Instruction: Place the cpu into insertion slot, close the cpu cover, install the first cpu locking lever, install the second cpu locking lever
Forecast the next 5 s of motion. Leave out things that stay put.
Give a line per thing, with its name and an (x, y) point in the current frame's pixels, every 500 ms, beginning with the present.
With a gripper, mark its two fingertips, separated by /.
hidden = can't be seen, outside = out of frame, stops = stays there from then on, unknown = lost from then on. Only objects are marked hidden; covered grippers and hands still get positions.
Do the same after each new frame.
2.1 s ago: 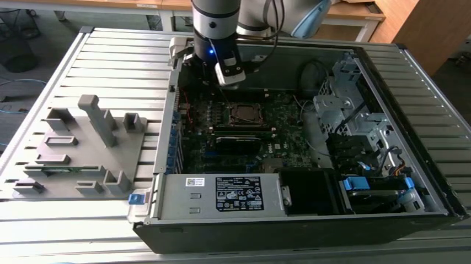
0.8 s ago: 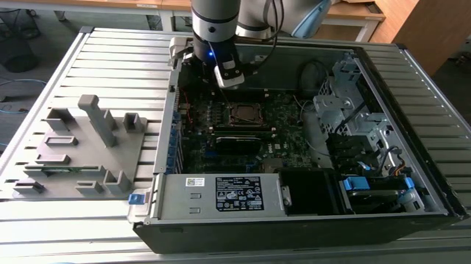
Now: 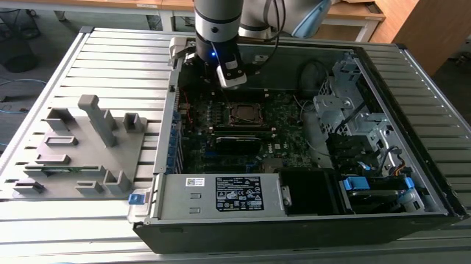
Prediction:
metal CPU locking lever: (224, 94) (227, 93) (231, 92) (238, 95) (243, 97) stops
gripper: (216, 91)/(216, 91) (221, 90)/(221, 90) (228, 90)/(228, 90) (234, 90)/(234, 90) (234, 90)/(234, 90) (235, 91)/(235, 91) (237, 92)/(237, 92) (239, 93)/(239, 93) (240, 93)/(240, 93) (243, 93)/(243, 93) (244, 93)/(244, 93)

